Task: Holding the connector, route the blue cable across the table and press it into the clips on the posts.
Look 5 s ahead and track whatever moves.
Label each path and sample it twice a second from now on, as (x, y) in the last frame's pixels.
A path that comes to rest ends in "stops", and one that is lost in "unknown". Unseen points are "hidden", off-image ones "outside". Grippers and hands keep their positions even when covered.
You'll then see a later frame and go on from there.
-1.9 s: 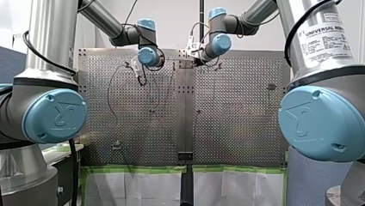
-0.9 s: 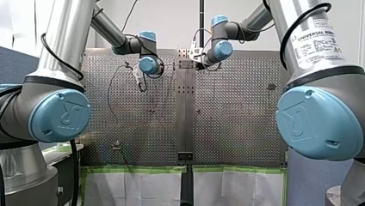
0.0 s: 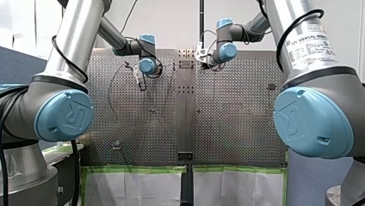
robot's left gripper: (159, 68) (160, 70) (160, 69) (162, 66) (168, 58) (180, 59) (183, 60) (186, 57) (188, 61) stops

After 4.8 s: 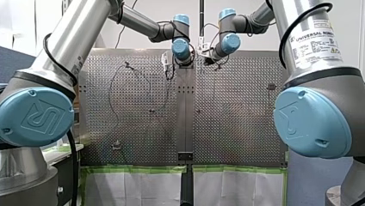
thin blue cable with connector: (153, 102) (153, 103) (153, 103) (153, 104) (155, 104) (156, 104) (157, 105) (158, 105) stops
robot's left gripper: (188, 61) (187, 62) (185, 73) (186, 80) (188, 92) (190, 107) (192, 111) (194, 114) (189, 111) (189, 114) (188, 108)
robot's right gripper: (207, 61) (206, 61) (206, 65) (207, 77) (209, 87) (208, 100) (213, 107) (215, 109) (219, 113) (222, 110) (227, 110)

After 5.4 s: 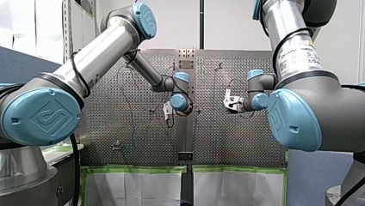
robot's left gripper: (189, 108) (189, 112) (192, 108) (201, 103) (215, 101) (215, 112) (217, 106) (218, 110) (217, 111) (216, 107) (218, 112)
robot's right gripper: (229, 109) (230, 109) (233, 109) (237, 110) (239, 111) stops

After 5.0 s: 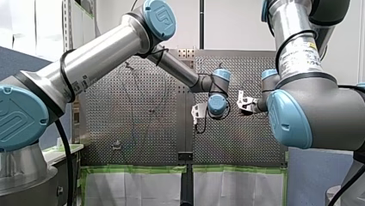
thin blue cable with connector: (164, 104) (164, 104) (164, 104) (165, 105) (165, 105) (165, 105) (165, 104) (165, 102) (166, 100) (167, 98) (167, 96)
robot's left gripper: (218, 112) (217, 110) (219, 114) (218, 112) (218, 118) (217, 114) (216, 113) (213, 103) (214, 93) (215, 85) (215, 76)
robot's right gripper: (242, 111) (242, 111) (242, 111) (241, 111) (241, 111) (241, 111) (241, 111) (237, 104) (240, 85) (241, 72) (240, 66)

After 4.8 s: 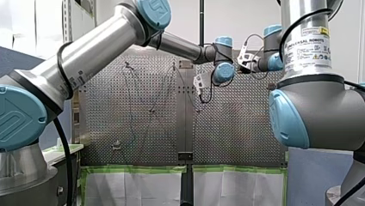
robot's left gripper: (215, 79) (213, 74) (210, 70) (209, 69) (206, 70) (206, 71) (207, 73) (207, 72) (216, 59) (204, 46) (197, 33)
robot's right gripper: (240, 69) (240, 63) (240, 59) (240, 59) (244, 62) stops

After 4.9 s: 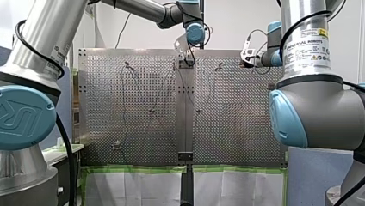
robot's left gripper: (199, 35) (188, 39) (192, 67) (191, 93) (189, 100) (183, 111) (176, 121) (169, 127) (166, 129) stops

